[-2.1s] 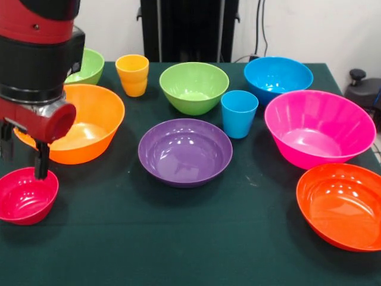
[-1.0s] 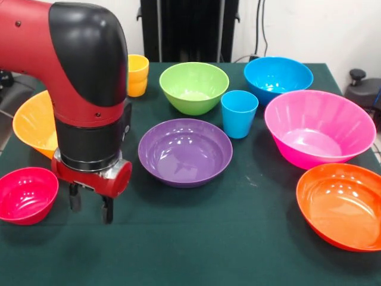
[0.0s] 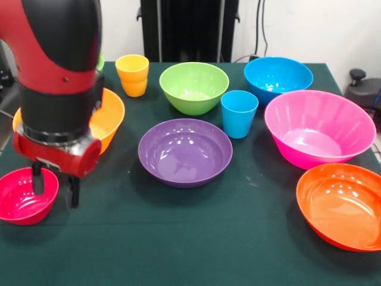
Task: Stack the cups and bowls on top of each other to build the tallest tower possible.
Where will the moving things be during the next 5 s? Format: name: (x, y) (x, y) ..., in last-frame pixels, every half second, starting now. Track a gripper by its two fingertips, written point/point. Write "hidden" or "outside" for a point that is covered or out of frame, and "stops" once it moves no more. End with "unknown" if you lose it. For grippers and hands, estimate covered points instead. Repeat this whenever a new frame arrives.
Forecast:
gripper: (69, 207)/(45, 197) (50, 174)/(28, 165) (52, 179)/(32, 170) (72, 194)/(51, 187) (83, 199)/(61, 193) (83, 198)/(60, 192) (85, 198)/(62, 192) (80, 192)/(56, 187) (70, 182)/(44, 175) (67, 183)/(41, 176) (63, 193)/(38, 187)

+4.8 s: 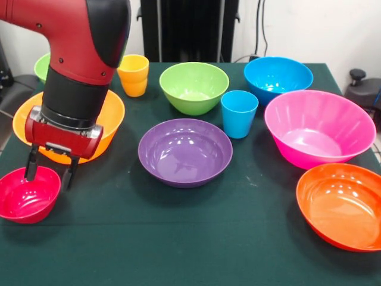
small red bowl: (28, 194) (28, 194) (25, 189) (44, 182) (98, 173) (141, 167) (154, 165) (148, 161) (143, 160) (139, 157) (142, 157)
shallow purple bowl: (185, 153) (185, 153) (185, 153) (185, 153) (185, 153) (201, 144) (219, 139) (223, 138) stops
blue cup: (239, 114) (239, 114) (239, 114) (239, 114) (239, 114) (240, 112) (260, 107) (267, 107) stops
gripper: (64, 189)/(38, 181) (66, 197)/(41, 191) (60, 197)/(57, 197) (62, 191)/(62, 191) (117, 184)/(117, 184) (166, 176)/(166, 176) (184, 176)/(184, 176) (172, 173)/(172, 173) (168, 176)/(151, 165) (161, 155)/(143, 144) (147, 126)/(130, 114)

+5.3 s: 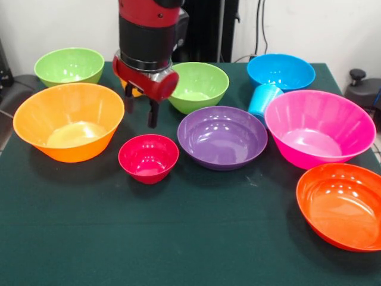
green bowl: (194, 88) (194, 88) (194, 88) (194, 88) (194, 88) (194, 88) (194, 88) (192, 87) (188, 87) (183, 83) (182, 56)
gripper: (148, 126)/(131, 115) (169, 126)/(152, 116) (191, 93)/(174, 84) (214, 84)/(196, 77) (230, 99)/(211, 93) (241, 97)/(222, 92) (243, 93)/(225, 87) (227, 88)/(210, 81) (224, 96)/(207, 89) (213, 96)/(213, 96) (213, 68)/(213, 68)

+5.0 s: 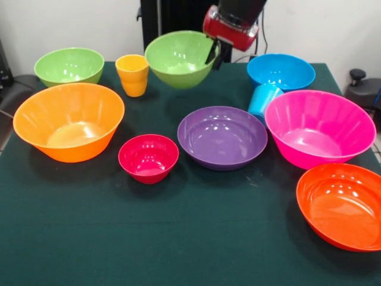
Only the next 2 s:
green bowl: (182, 59) (175, 43) (150, 55) (141, 93) (143, 139)
gripper: (213, 68)/(213, 68) (212, 48)/(212, 48) (185, 66)/(185, 66) (158, 102)/(158, 102) (174, 150)/(174, 150)

